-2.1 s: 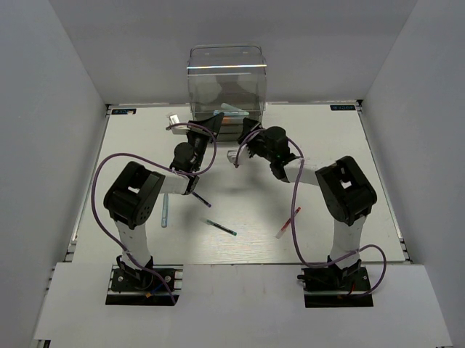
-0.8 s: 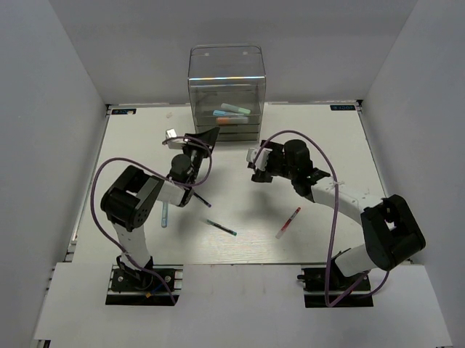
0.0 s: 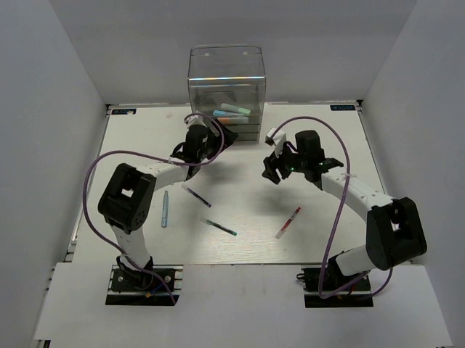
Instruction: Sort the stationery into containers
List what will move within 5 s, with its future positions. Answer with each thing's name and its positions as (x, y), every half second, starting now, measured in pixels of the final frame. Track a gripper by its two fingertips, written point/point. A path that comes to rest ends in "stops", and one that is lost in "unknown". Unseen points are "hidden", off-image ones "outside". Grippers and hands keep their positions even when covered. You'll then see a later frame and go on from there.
clear plastic drawer: (228, 122) (228, 122) (228, 122) (228, 122) (228, 122) (228, 122) (228, 121) (228, 121) (228, 124) (228, 130) (228, 134)
robot's left gripper: (221, 146)/(236, 136) (214, 163)/(226, 154) (221, 138)/(224, 134) (220, 137)/(221, 132) (222, 131)/(223, 127) (224, 129)/(224, 126) (224, 128)/(225, 126) (225, 125)/(225, 125) (224, 129)/(224, 128) (225, 135)/(225, 135) (226, 140)/(226, 140)
robot's right gripper: (262, 174)/(272, 162) (268, 172)/(271, 168) (273, 182)/(277, 178) (273, 183)/(277, 178) (274, 184)/(277, 180) (274, 184)/(278, 179) (274, 184)/(278, 179) (274, 184)/(277, 179) (274, 186)/(278, 181) stops

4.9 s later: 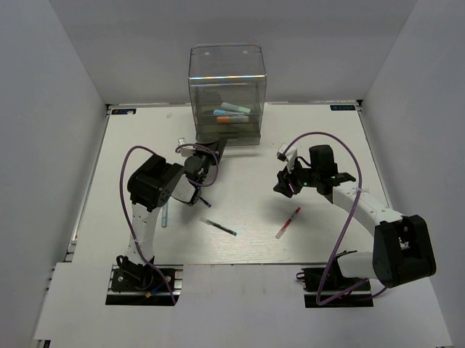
purple pen: (197, 196) (197, 196) (197, 196) (197, 196) (198, 196) (199, 194) (207, 167) (218, 139) (221, 136) (222, 138) (222, 141)
robot's left gripper: (226, 140)/(226, 140) (227, 146)/(228, 138) (221, 164)/(227, 156) (202, 187)/(207, 183) (197, 197)/(205, 192) (199, 199)/(200, 198) (208, 174)/(208, 174) (221, 140)/(221, 140) (228, 121)/(228, 121) (228, 134)/(228, 125) (232, 132)/(232, 132)
robot's right gripper: (273, 188)/(279, 179) (273, 190)/(280, 179) (275, 192)/(280, 182) (278, 199)/(279, 193) (281, 200)/(284, 193) (282, 202)/(287, 193) (283, 202)/(287, 192) (283, 202)/(287, 192) (284, 203)/(288, 193) (284, 204)/(289, 191) (289, 222)/(287, 213)

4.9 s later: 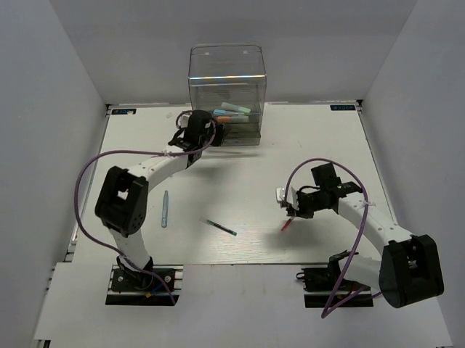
red pen: (288, 223) (289, 221) (290, 217) (283, 199) (256, 142) hidden hidden hidden (241, 130) stops
green pen: (219, 226) (219, 226) (219, 226) (219, 226) (219, 226) (219, 226) (219, 226) (220, 226) (223, 223) (232, 205) (242, 162)
robot's left gripper: (229, 128)/(229, 128) (224, 156)/(229, 153) (205, 190)/(213, 192) (190, 202)/(210, 194) (188, 221)/(196, 200) (196, 226)/(203, 205) (203, 224)/(209, 206) (209, 225)/(216, 211) (221, 226)/(223, 223) (231, 207)/(231, 207) (241, 157)/(242, 156)
robot's right gripper: (286, 215)/(286, 211) (295, 232)/(288, 219) (292, 224)/(289, 220) (280, 199)/(280, 199) (249, 130)/(249, 130) (233, 134)/(233, 134) (232, 135)/(232, 126) (244, 134)/(244, 133) (261, 158)/(265, 148) (273, 178)/(285, 160) (288, 176)/(288, 176)

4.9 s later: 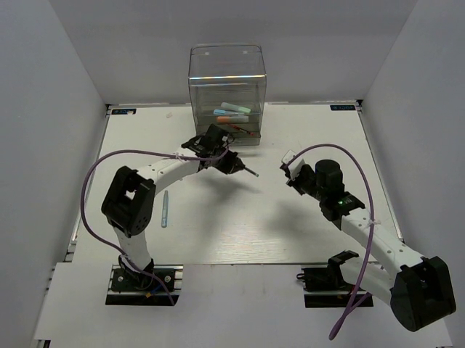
green pen: (243, 167) (236, 142) (232, 133) (229, 131) (224, 131) (224, 131) stops
clear plastic drawer: (228, 135) (228, 135) (228, 135) (228, 135) (228, 135) (228, 135) (228, 135) (229, 130) (228, 123) stops
robot's left gripper: (242, 167)/(242, 167) (235, 134)/(236, 133) (231, 135)/(231, 134) (229, 135)/(229, 127) (230, 136)/(231, 134) (208, 163)/(217, 150) (195, 193)/(210, 179) (196, 191)/(211, 177) (196, 192)/(208, 178) (201, 182)/(205, 175) (208, 176)/(214, 166)
robot's right gripper: (288, 174)/(288, 174) (289, 178)/(289, 178) (289, 178)/(289, 178) (287, 180)/(288, 180) (278, 183)/(278, 183) (255, 152)/(255, 152) (247, 146)/(247, 146) (242, 142)/(242, 142) (237, 133)/(237, 133) (238, 133)/(238, 133) (241, 137)/(241, 136)

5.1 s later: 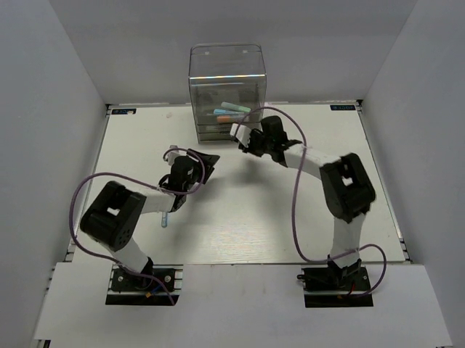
clear plastic drawer: (228, 129) (228, 129) (228, 129) (228, 128) (227, 129) (226, 135) (225, 141) stops
robot's left gripper: (213, 167)/(218, 157) (228, 144)/(228, 141) (228, 138)/(229, 133) (229, 136)/(230, 132) (228, 132)/(228, 132) (226, 139)/(226, 139) (226, 150)/(227, 147) (228, 156)/(232, 149) (201, 180)/(213, 170) (166, 198)/(184, 192) (156, 202)/(173, 196)
robot's right gripper: (244, 148)/(245, 143) (269, 164)/(269, 164) (277, 167)/(278, 167) (279, 166)/(279, 166) (280, 168)/(280, 168) (279, 168)/(279, 168) (277, 170)/(280, 165) (275, 174)/(282, 161) (274, 174)/(285, 159) (278, 169)/(279, 167) (278, 169)/(280, 167)

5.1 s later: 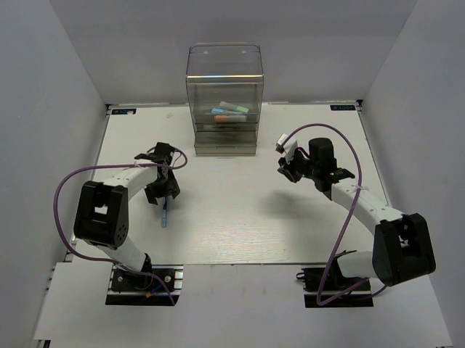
light blue pen-shaped cutter: (165, 209) (171, 207) (194, 181) (213, 144) (216, 131) (219, 129) (220, 132) (219, 137) stops
robot's left gripper: (157, 203)/(172, 198) (169, 204)/(172, 203) (197, 182)/(199, 180) (210, 133)/(210, 131) (212, 125)/(212, 123) (214, 128)/(214, 125) (215, 135)/(216, 133) (214, 136)/(215, 133) (213, 139)/(215, 131) (217, 138)/(217, 138) (193, 175)/(202, 168)
robot's right gripper: (278, 169)/(280, 167) (278, 170)/(280, 167) (275, 176)/(283, 164) (276, 176)/(282, 167) (276, 175)/(283, 166) (276, 175)/(283, 166) (277, 175)/(283, 165) (277, 175)/(283, 165) (276, 175)/(283, 165) (265, 169)/(265, 169) (238, 163)/(238, 163)

